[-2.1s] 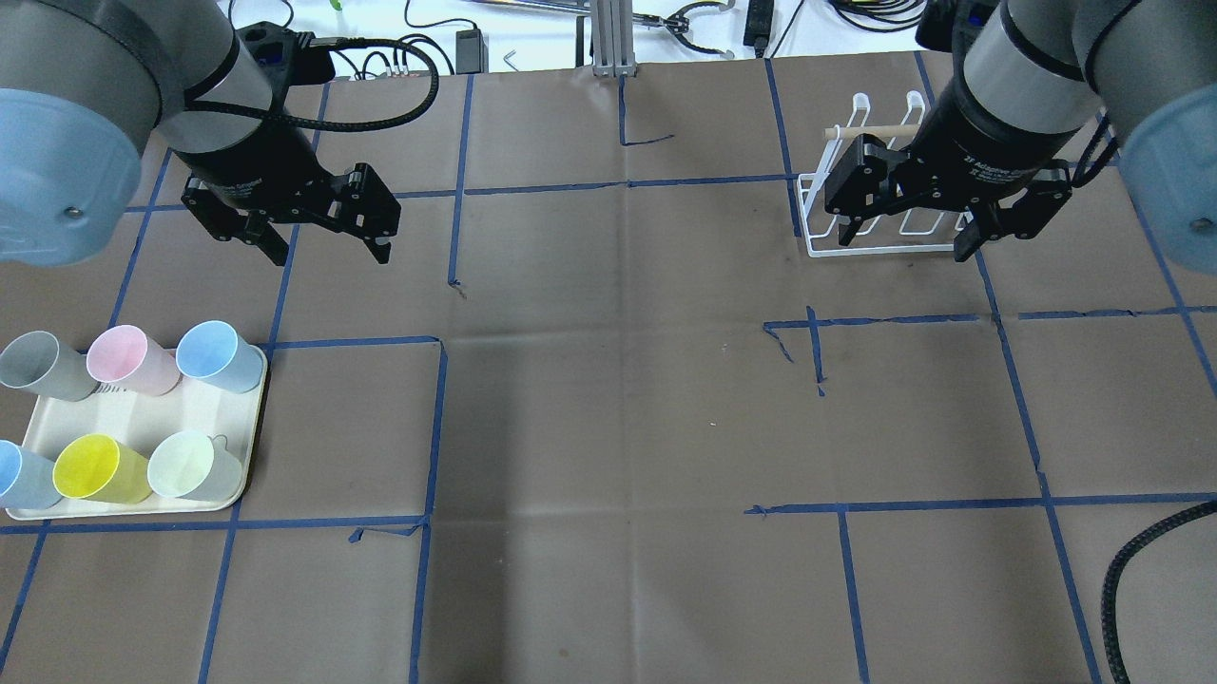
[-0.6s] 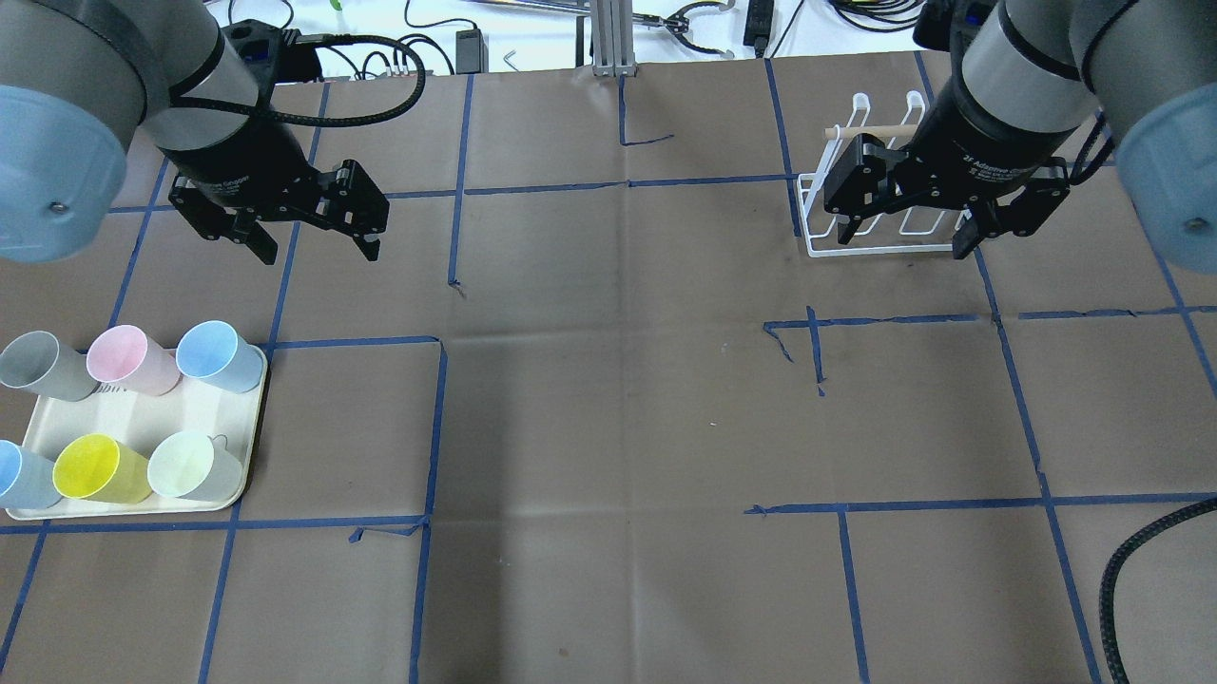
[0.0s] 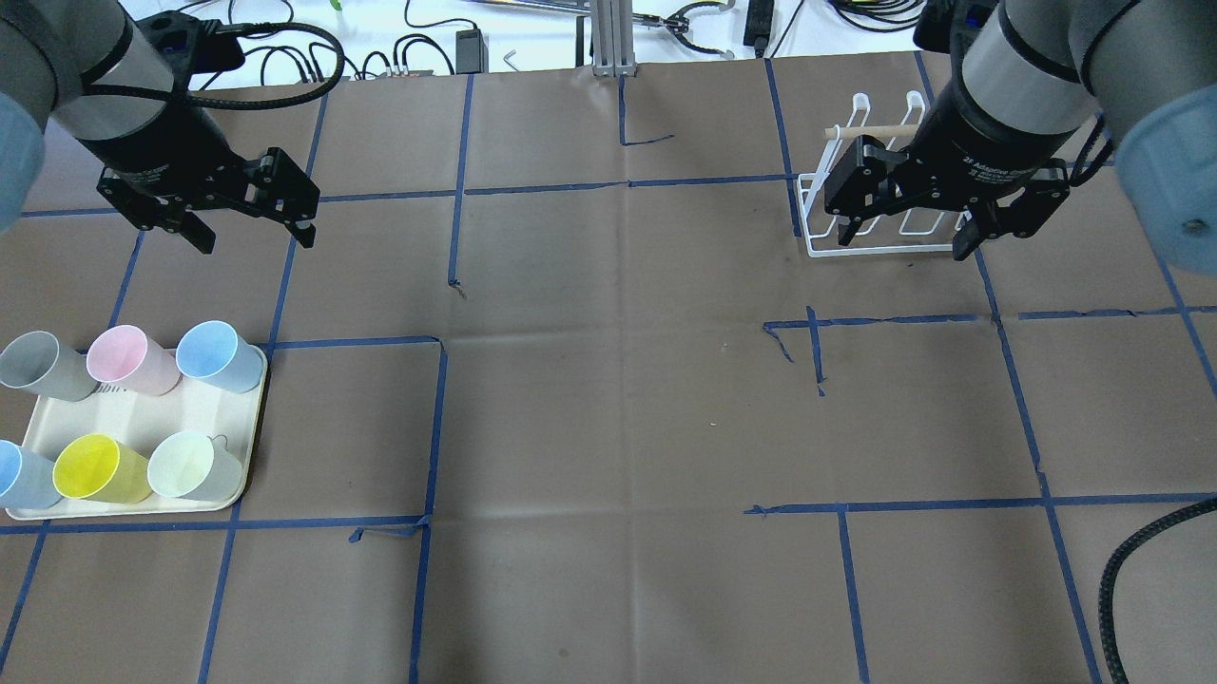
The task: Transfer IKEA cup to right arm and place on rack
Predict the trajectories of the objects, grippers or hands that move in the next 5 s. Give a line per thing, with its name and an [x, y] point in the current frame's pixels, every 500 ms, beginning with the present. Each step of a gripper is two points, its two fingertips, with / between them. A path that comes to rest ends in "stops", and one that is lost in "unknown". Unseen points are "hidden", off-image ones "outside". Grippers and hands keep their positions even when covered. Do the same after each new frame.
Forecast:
light blue cup: [221, 357] [221, 357] [221, 357] [221, 357] [221, 357] [221, 357] [219, 359] [208, 354] [183, 316] [162, 253] [203, 185]
robot's left gripper: [218, 246]/[310, 240] [113, 249]/[199, 245] [98, 280]/[178, 274] [156, 312]/[230, 302] [192, 337]/[261, 331] [198, 351]/[265, 349] [207, 350]/[261, 349] [231, 349]/[233, 349] [196, 302]/[198, 302] [149, 232]/[151, 232] [211, 162]/[213, 162]
robot's right gripper: [845, 238]/[949, 252] [845, 239]/[949, 253] [844, 241]/[948, 256] [843, 255]/[945, 269] [843, 264]/[944, 278] [846, 266]/[947, 278] [847, 265]/[947, 277] [846, 263]/[947, 276] [846, 265]/[947, 278] [838, 241]/[938, 257] [772, 160]/[859, 200]

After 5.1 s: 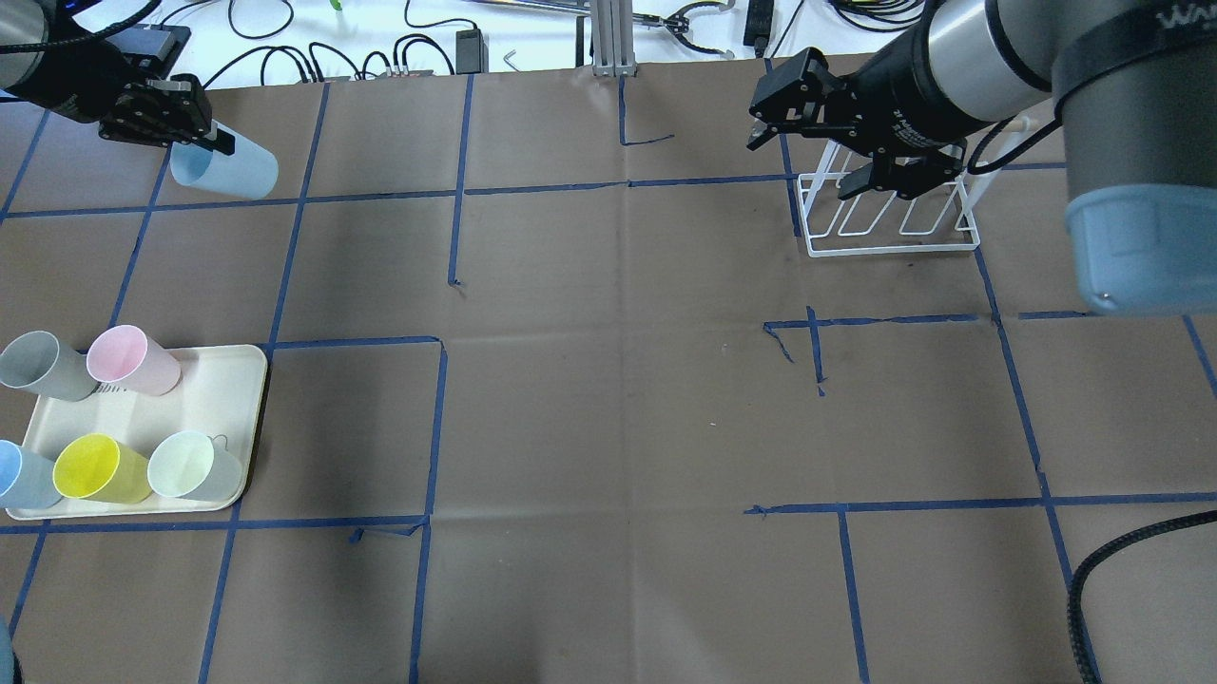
light blue cup: [224, 165] [285, 86] [374, 37] [454, 58] [517, 98] [569, 129] [594, 150] stops
robot's left gripper: [228, 145]/[229, 145] [289, 60]/[290, 59] [377, 16]/[378, 16] [450, 74]/[451, 74] [530, 124]/[531, 124] [568, 151]/[569, 152] [588, 177]/[589, 178] stops
robot's right gripper: [755, 144]/[837, 191] [701, 122]/[754, 191] [707, 123]/[730, 207] [719, 115]/[712, 211] [695, 132]/[691, 225] [672, 124]/[673, 213] [655, 113]/[665, 199] [640, 116]/[653, 199] [622, 118]/[637, 201] [609, 112]/[624, 195] [602, 112]/[618, 194]

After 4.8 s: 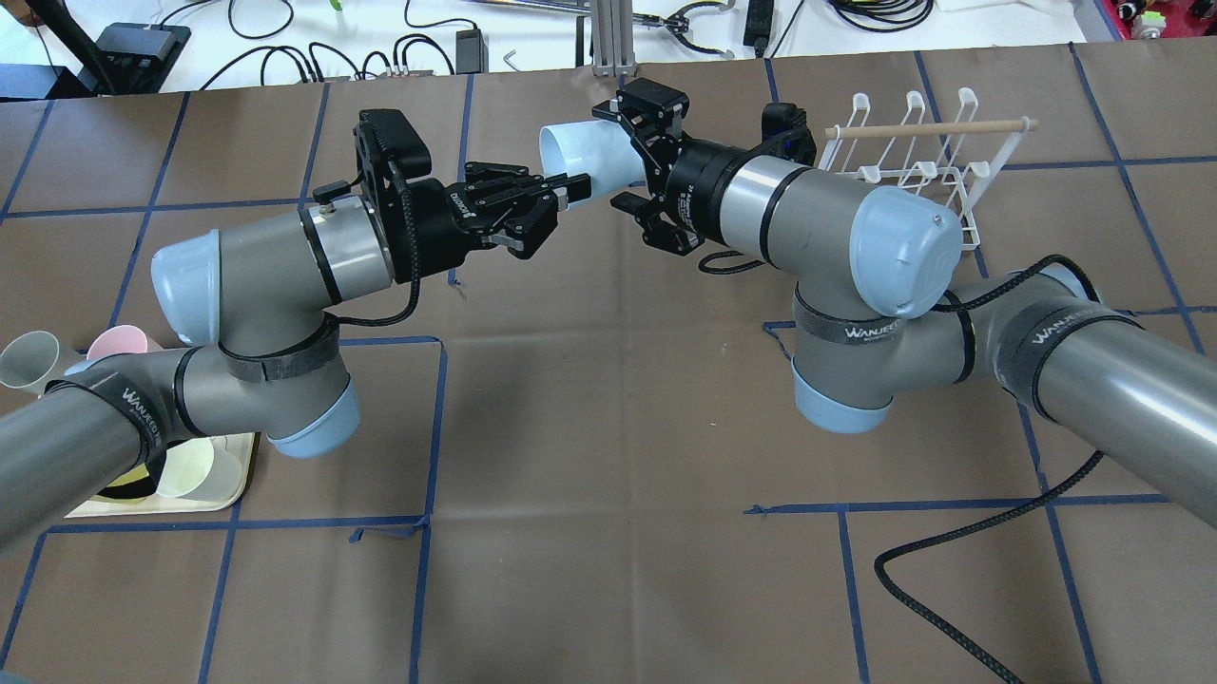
light blue cup: [593, 160] [592, 160] [591, 158] [594, 145] [610, 130] [679, 105] [748, 80] [798, 61] [854, 44] [874, 53] [872, 74]
robot's left gripper: [589, 183]/[590, 184] [588, 181]/[589, 182] [587, 178]/[588, 179] [573, 164]/[592, 182] [516, 143]/[563, 184] [403, 119]/[455, 141] [342, 110]/[408, 108] [296, 154]/[379, 151] [256, 236]/[348, 234] [194, 266]/[286, 262] [95, 327]/[183, 316]
robot's right gripper: [602, 112]/[617, 195] [603, 115]/[615, 187] [601, 119]/[610, 179] [601, 117]/[610, 178] [611, 89]/[620, 151] [664, 57]/[681, 113] [737, 41]/[771, 77] [808, 18]/[856, 32] [841, 10]/[895, 9] [856, 28]/[909, 24] [854, 51]/[906, 47]

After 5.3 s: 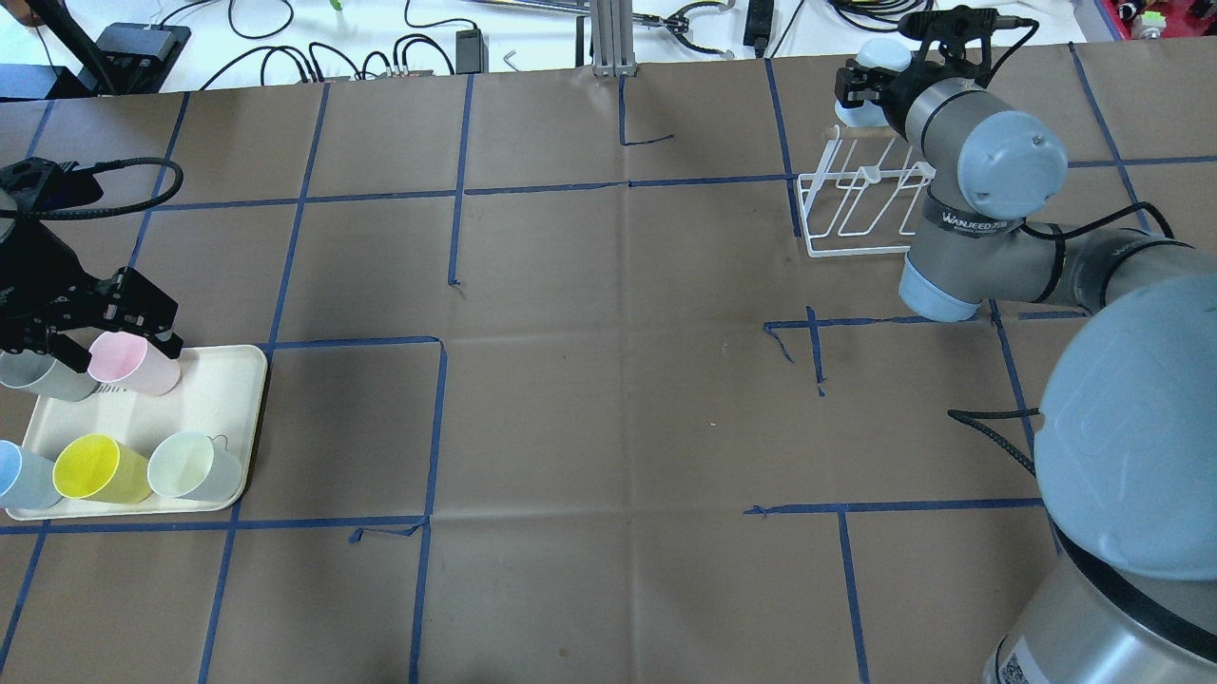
light blue cup: [871, 85] [858, 107] [848, 125] [848, 125] [848, 125] [848, 125] hidden [848, 125] stops
pale greenish-white cup: [194, 467] [194, 467] [194, 467] [194, 467] [194, 467] [194, 467] [186, 463] [154, 425] [110, 355] [119, 241] [189, 127]
robot's left gripper: [90, 360]/[175, 348] [106, 412]/[187, 400] [138, 435]/[216, 426] [172, 451]/[245, 447] [173, 464]/[244, 462] [195, 469]/[230, 468] [208, 466]/[210, 466] [181, 424]/[183, 424] [127, 351]/[130, 351] [115, 246]/[117, 246] [194, 117]/[196, 117]
robot's right gripper: [852, 65]/[903, 63] [842, 70]/[910, 74] [845, 49]/[916, 53] outside outside/[866, 2] outside/[794, 58] outside/[719, 73] outside/[702, 81] stops

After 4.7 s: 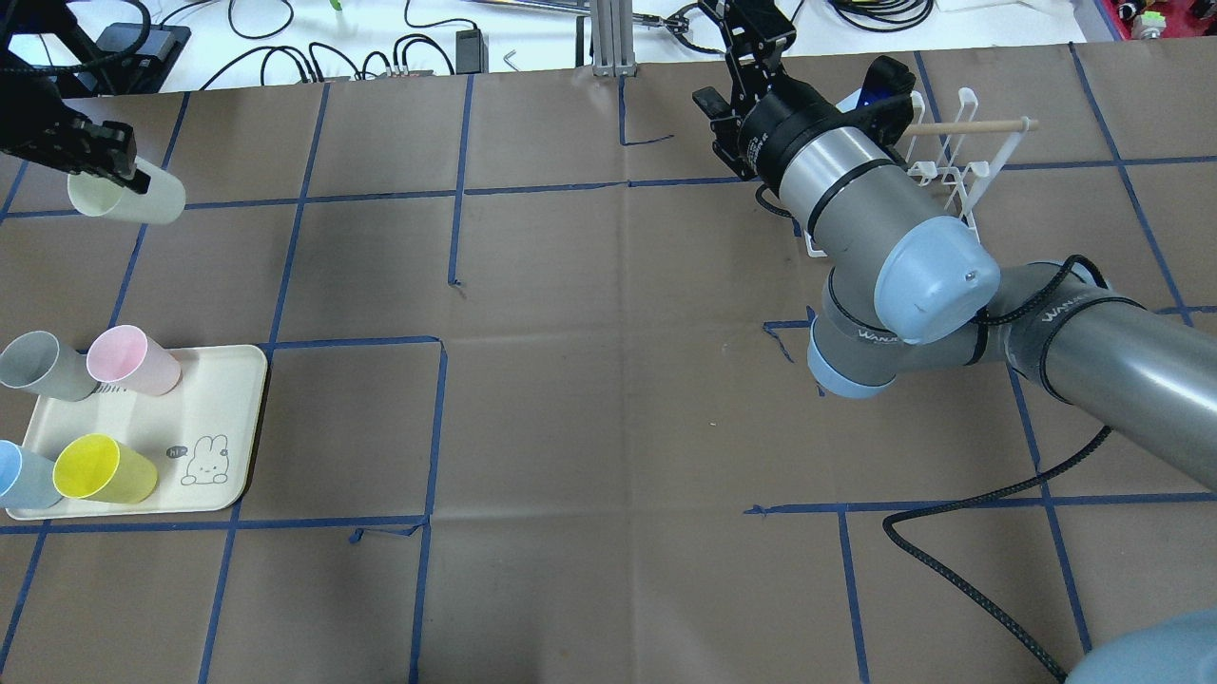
pale greenish-white cup: [127, 192] [231, 92] [351, 32] [439, 73] [517, 117] [557, 131] [572, 136] stops
robot's left gripper: [137, 189]/[139, 189] [225, 83]/[227, 83] [344, 33]/[345, 34] [438, 87]/[440, 88] [516, 149]/[517, 150] [553, 163]/[554, 165] [571, 170]/[572, 172] stops
robot's right gripper: [709, 2]/[702, 88] [708, 5]/[701, 91] [707, 7]/[701, 92] [707, 7]/[701, 93] [707, 12]/[701, 97] [706, 34]/[701, 117] [687, 69]/[685, 151] [651, 88]/[648, 170] [624, 92]/[624, 174] [607, 92]/[608, 174] [593, 87]/[596, 169]

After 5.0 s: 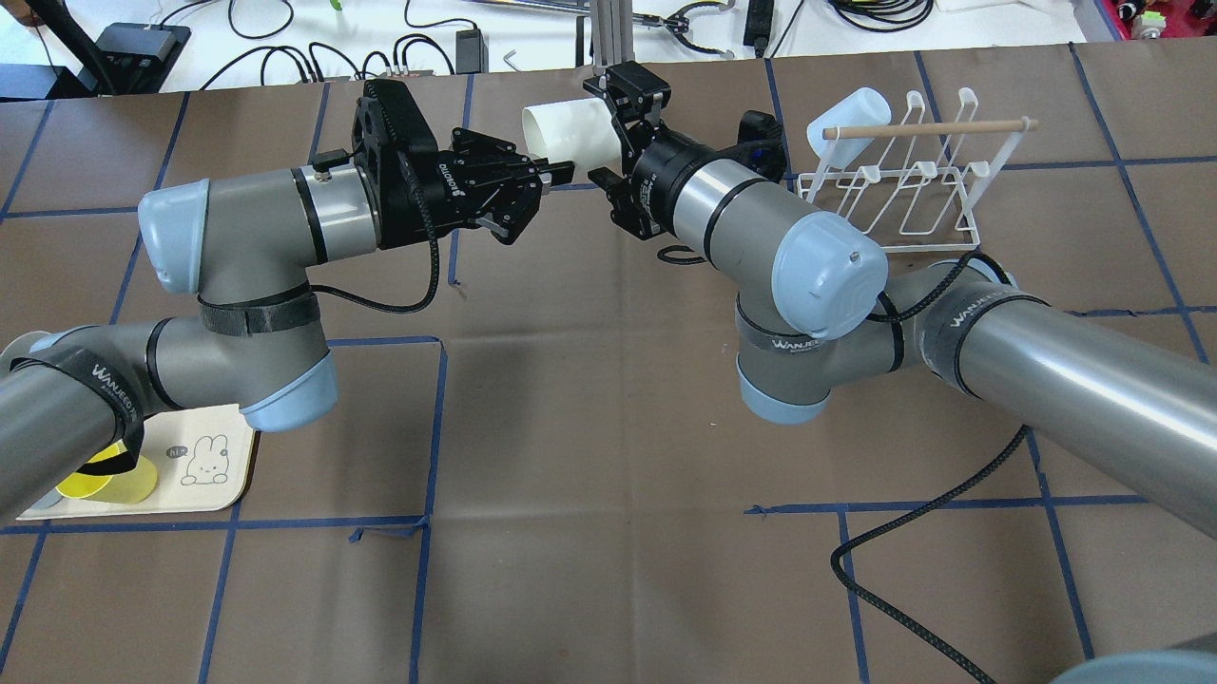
pale greenish-white cup: [574, 137] [574, 137] [572, 135] [572, 134] [571, 134] [571, 133] [633, 99] [737, 70] [839, 53] [900, 51] [961, 50]
robot's left gripper: [571, 168]/[572, 170] [571, 168]/[572, 169] [570, 167]/[572, 168] [567, 161]/[574, 171] [539, 140]/[578, 195] [469, 115]/[513, 165] [381, 98]/[434, 138] [317, 104]/[382, 131] [277, 95]/[352, 109] [259, 132]/[344, 133] [273, 198]/[363, 194]
robot's right gripper: [593, 87]/[596, 169] [589, 90]/[592, 167] [584, 95]/[588, 155] [583, 94]/[587, 153] [583, 92]/[587, 152] [584, 89]/[589, 149] [641, 51]/[653, 107] [747, 18]/[778, 57] [843, 12]/[888, 30] [926, 15]/[978, 19] [961, 25]/[1013, 23]

